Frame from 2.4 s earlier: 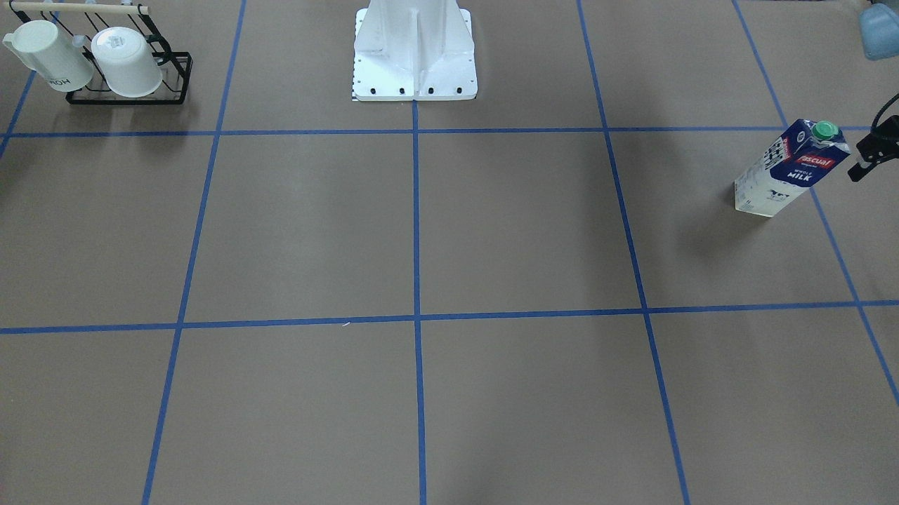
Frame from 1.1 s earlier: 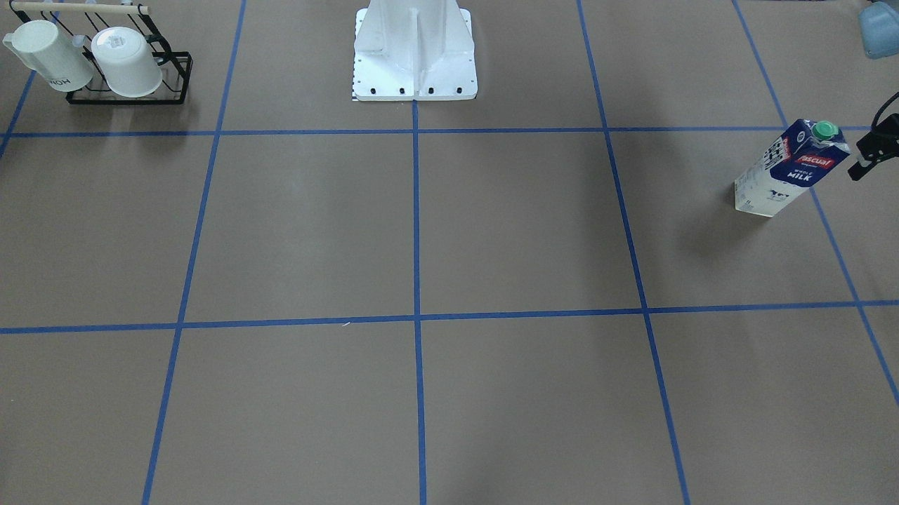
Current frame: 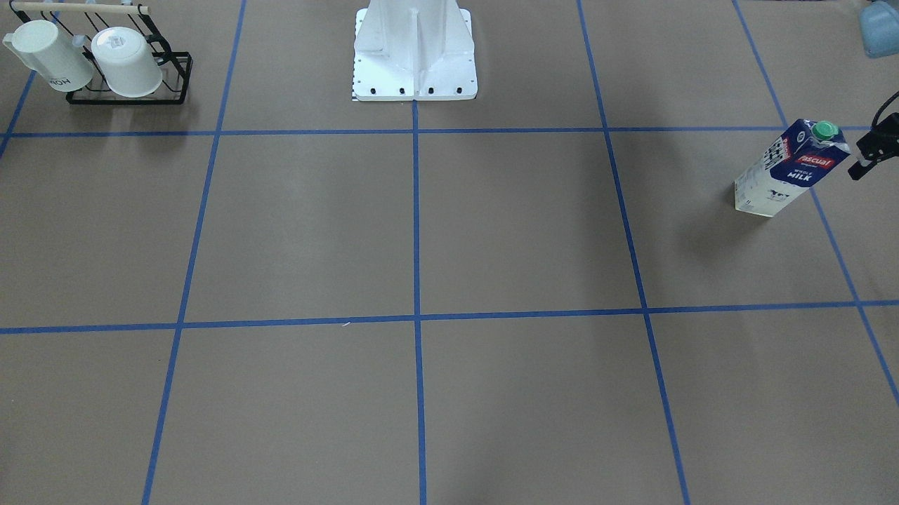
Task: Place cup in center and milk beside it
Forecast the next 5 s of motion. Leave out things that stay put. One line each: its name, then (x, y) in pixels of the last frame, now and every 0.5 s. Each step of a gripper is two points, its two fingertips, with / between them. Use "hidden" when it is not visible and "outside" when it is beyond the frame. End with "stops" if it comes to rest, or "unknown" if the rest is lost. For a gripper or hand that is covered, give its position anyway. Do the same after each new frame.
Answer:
white mug with dark interior: hidden hidden hidden hidden hidden (109, 294) (323, 273) (397, 270) (412, 288) (419, 308) (420, 310)
robot's right gripper: outside outside outside outside outside (70, 300)/(66, 302) (292, 276)/(289, 277) (374, 270)/(372, 270) (389, 291)/(386, 292) (398, 310)/(393, 311) (418, 302)/(378, 317)

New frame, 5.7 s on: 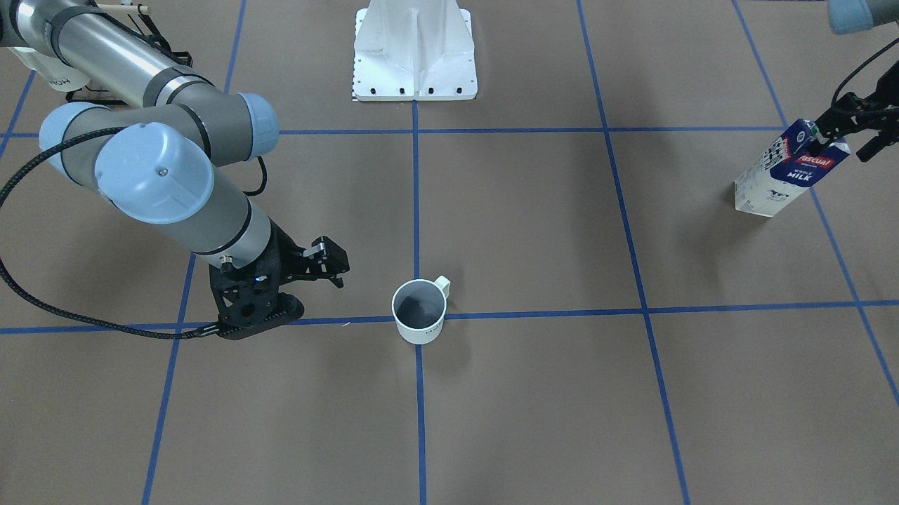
blue and white milk carton: (789, 168) (789, 168) (789, 168) (789, 168) (789, 168) (789, 168) (789, 168) (780, 179) (739, 218) (669, 253) (590, 288)
robot's left gripper: (860, 159)/(814, 154) (852, 159)/(803, 154) (859, 157)/(806, 149) (845, 149)/(794, 141) (841, 152)/(792, 145) (839, 159)/(790, 152) (834, 163)/(790, 156) (823, 162)/(792, 156) (794, 200)/(759, 199) (619, 261)/(582, 269) (525, 309)/(488, 319)
robot's right gripper: (341, 284)/(283, 305) (323, 282)/(265, 301) (316, 285)/(259, 303) (308, 284)/(252, 302) (303, 281)/(246, 299) (277, 272)/(220, 290) (270, 271)/(214, 290) (257, 270)/(199, 288) (138, 208)/(79, 220) (61, 175)/(1, 179) (55, 174)/outside

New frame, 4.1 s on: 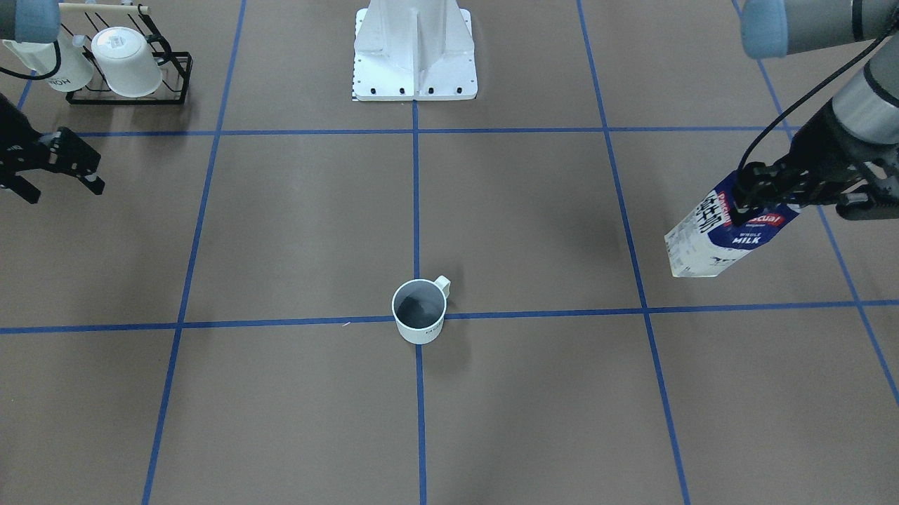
blue and white milk carton: (729, 227) (650, 261) (572, 296) (493, 330) (483, 334) stops
robot's left gripper: (771, 216)/(735, 217) (579, 274)/(541, 282) (524, 316)/(487, 326) (514, 325)/(478, 334) (524, 317)/(462, 329) (638, 259)/(579, 265) (796, 190)/(736, 190) (850, 160)/(796, 156) stops
robot's right gripper: (107, 195)/(47, 204) (58, 175)/outside (55, 174)/outside (54, 174)/outside (56, 174)/outside (57, 176)/outside (42, 179)/outside (27, 183)/outside (16, 180)/outside (12, 178)/outside outside

